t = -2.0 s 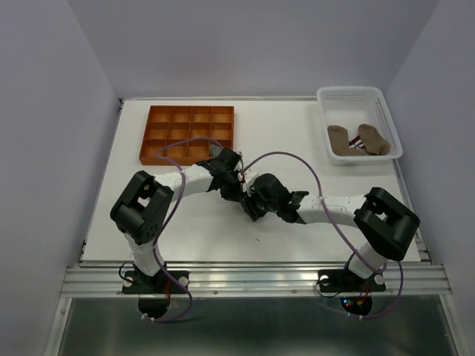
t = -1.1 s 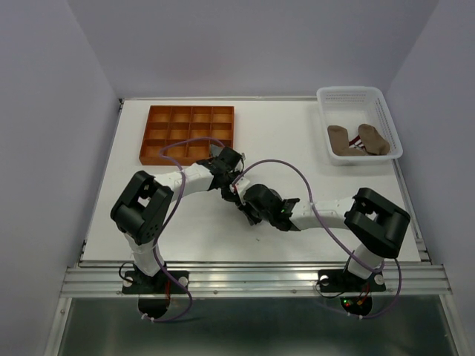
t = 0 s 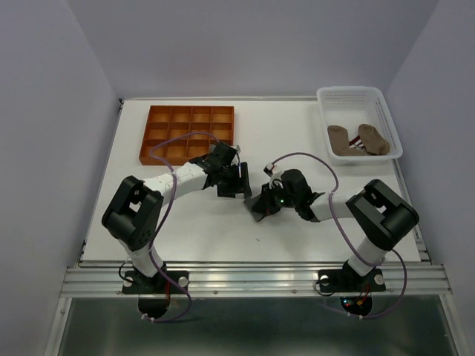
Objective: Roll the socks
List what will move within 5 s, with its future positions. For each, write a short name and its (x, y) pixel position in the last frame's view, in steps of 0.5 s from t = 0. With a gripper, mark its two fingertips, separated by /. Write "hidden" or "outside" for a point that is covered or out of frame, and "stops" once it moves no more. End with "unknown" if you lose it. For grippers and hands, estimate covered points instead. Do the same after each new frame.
robot's left gripper: (236, 196)/(251, 194) (237, 200)/(252, 198) (240, 203)/(250, 202) (243, 204)/(250, 203) (246, 203)/(250, 202) (246, 203)/(250, 202) (245, 203)/(249, 202) (246, 202)/(250, 201) (246, 202)/(249, 201) (241, 200)/(249, 199) (234, 189)/(243, 188)
robot's right gripper: (252, 209)/(252, 209) (250, 210)/(250, 210) (250, 209)/(250, 209) (250, 209)/(252, 209) (257, 198)/(262, 196) (249, 209)/(255, 204) (248, 207)/(253, 201) (245, 212)/(250, 206) (250, 213)/(256, 207) (254, 208)/(254, 208) (246, 210)/(246, 210)

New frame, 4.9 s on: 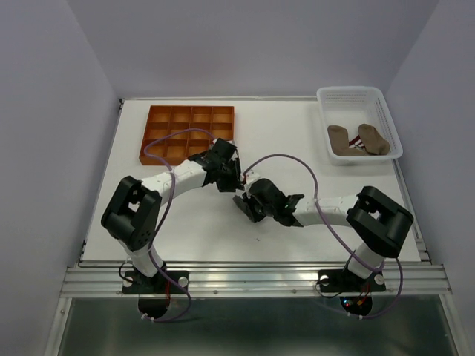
robot's left gripper: (235, 190)/(244, 188) (231, 189)/(239, 187) (229, 194)/(237, 192) (232, 197)/(240, 195) (237, 204)/(244, 202) (239, 203)/(245, 201) (242, 197)/(248, 196) (246, 197)/(248, 196) stops
robot's right gripper: (247, 211)/(247, 211) (245, 209)/(245, 209) (246, 209)/(246, 209) (248, 209)/(248, 209) (250, 208)/(250, 208) (250, 209)/(250, 209) (251, 208)/(251, 208) (251, 208)/(251, 208) (256, 193)/(261, 192) (249, 205)/(254, 201) (247, 209)/(252, 205)

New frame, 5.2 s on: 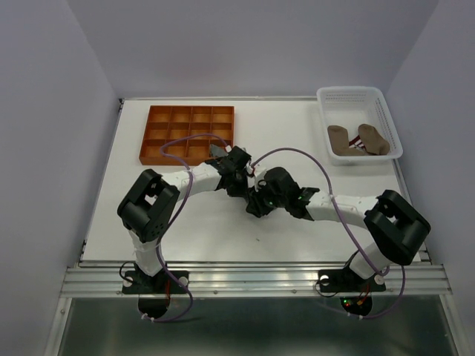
grey sock: (260, 200) (260, 200) (260, 200) (259, 199) (256, 196) (252, 198) (247, 200) stops
robot's left gripper: (247, 196)/(247, 196) (247, 196)/(247, 196) (248, 195)/(248, 195) (245, 194)/(245, 194) (239, 191)/(242, 191) (238, 184)/(245, 183) (234, 186)/(242, 185) (234, 183)/(242, 182) (231, 194)/(241, 193) (232, 198)/(239, 198) (236, 196)/(236, 196)
robot's right gripper: (245, 211)/(250, 206) (247, 209)/(252, 205) (252, 204)/(257, 200) (253, 202)/(259, 198) (252, 198)/(254, 197) (246, 195)/(246, 195) (237, 203)/(237, 203) (246, 205)/(246, 205) (244, 206)/(244, 206) (244, 206)/(244, 206) (244, 198)/(248, 196)

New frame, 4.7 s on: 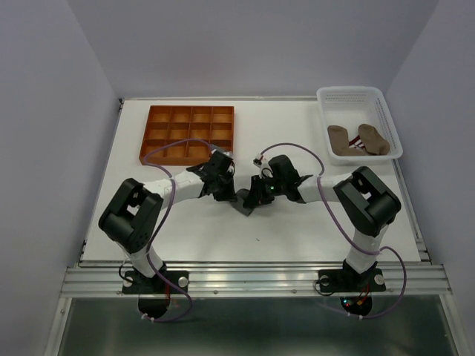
robot's left gripper: (236, 199)/(236, 199) (237, 195)/(237, 195) (238, 196)/(238, 196) (239, 197)/(239, 197) (239, 197)/(239, 197) (239, 197)/(239, 197) (239, 197)/(239, 197) (240, 197)/(240, 197) (235, 192)/(241, 191) (232, 185)/(238, 184) (228, 188)/(236, 187)

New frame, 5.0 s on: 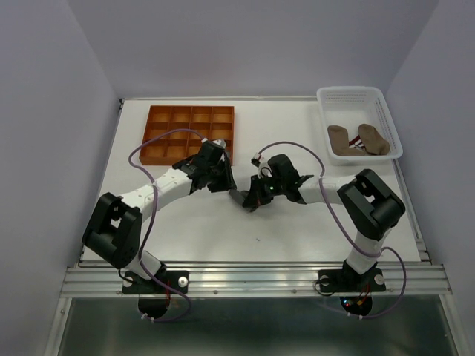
robot's left gripper: (228, 188)/(236, 187) (229, 192)/(237, 190) (233, 195)/(242, 193) (237, 198)/(244, 197) (238, 200)/(245, 199) (238, 199)/(245, 198) (238, 198)/(244, 197) (238, 197)/(245, 197) (236, 196)/(244, 195) (234, 190)/(245, 189) (229, 183)/(242, 181)
robot's right gripper: (242, 205)/(242, 205) (245, 205)/(245, 205) (245, 205)/(245, 205) (246, 206)/(246, 206) (247, 206)/(247, 206) (250, 198)/(253, 199) (249, 202)/(250, 202) (249, 207)/(249, 207) (252, 205)/(252, 205) (249, 201)/(253, 200) (244, 191)/(251, 187)

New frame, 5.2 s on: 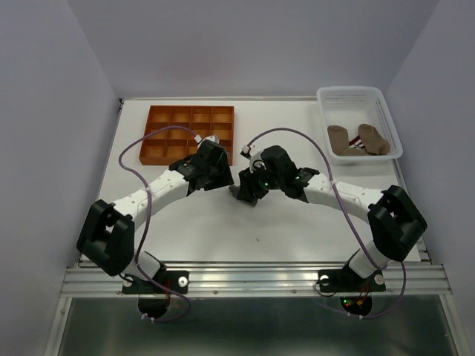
robot's left gripper: (219, 184)/(232, 181) (182, 193)/(196, 185) (181, 192)/(195, 185) (181, 193)/(195, 185) (182, 192)/(196, 185) (182, 192)/(196, 185) (183, 192)/(196, 185) (177, 190)/(191, 182) (169, 190)/(184, 181) (164, 190)/(178, 181) (162, 188)/(177, 180)
robot's right gripper: (237, 197)/(244, 191) (235, 200)/(243, 195) (238, 199)/(246, 192) (238, 196)/(246, 189) (238, 193)/(247, 185) (240, 194)/(248, 186) (244, 186)/(244, 185) (230, 155)/(231, 155) (215, 133)/(215, 133) (204, 133)/(204, 132) (194, 147)/(195, 147)

